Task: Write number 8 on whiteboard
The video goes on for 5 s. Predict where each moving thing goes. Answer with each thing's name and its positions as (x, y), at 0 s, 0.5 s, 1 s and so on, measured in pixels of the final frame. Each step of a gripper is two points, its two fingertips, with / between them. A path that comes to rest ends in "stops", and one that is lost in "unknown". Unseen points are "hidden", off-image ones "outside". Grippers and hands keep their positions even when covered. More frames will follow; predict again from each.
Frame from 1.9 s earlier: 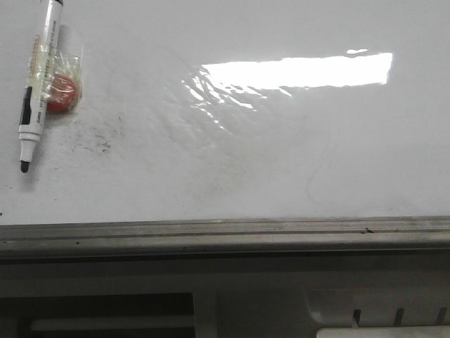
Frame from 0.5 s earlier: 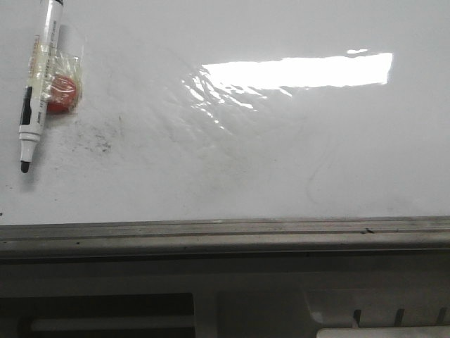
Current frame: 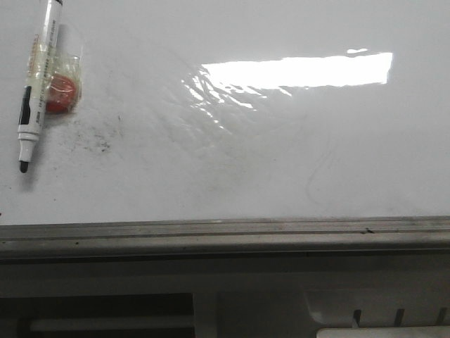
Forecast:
white marker with taped red magnet: (44, 80) (44, 80) (44, 80) (44, 80) (44, 80) (44, 80) (44, 80) (49, 79) (79, 75) (119, 85) (158, 96)
left gripper: outside outside outside outside outside outside (41, 118)/(27, 107) (48, 129)/(30, 117) (68, 132)/(46, 114) (98, 148)/(79, 121) (128, 164)/(112, 128)

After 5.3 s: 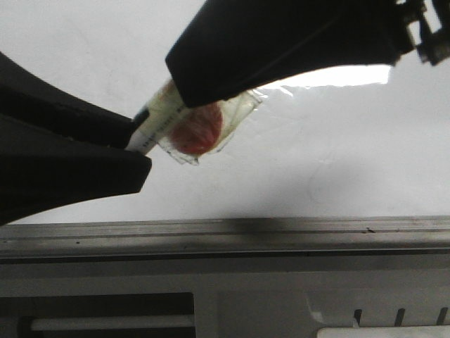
white marker with taped red magnet: (181, 102) (184, 90) (176, 39) (189, 8) (206, 36) (205, 45) (195, 13) (181, 9) (167, 19) (155, 31) (143, 42)
left gripper: (146, 174)/(132, 132) (127, 161)/(117, 110) (43, 70)/(22, 21) outside outside outside outside (27, 55)/(3, 13) (63, 63)/(36, 25) (108, 74)/(77, 41) (153, 84)/(118, 56)
right gripper: (177, 84)/(197, 81) (177, 79)/(198, 74) (165, 30)/(190, 30) outside (206, 15)/(231, 12) (204, 21)/(228, 16) outside outside outside outside (137, 11)/(202, 20)

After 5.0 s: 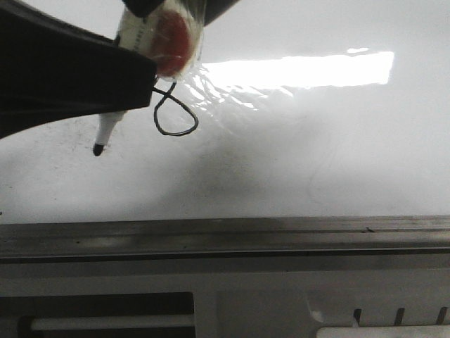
white marker with taped red magnet: (143, 42) (118, 60) (93, 77) (75, 92) stops
left gripper: (153, 84)/(118, 56) (130, 97)/(86, 54) (107, 110)/(54, 52) (94, 117)/(30, 48) (77, 85)/(39, 90) outside outside outside outside outside outside
right gripper: (137, 11)/(202, 20) (138, 13)/(203, 22) (139, 15)/(205, 24) (140, 17)/(206, 25) (169, 6)/(194, 10) outside outside outside outside outside outside

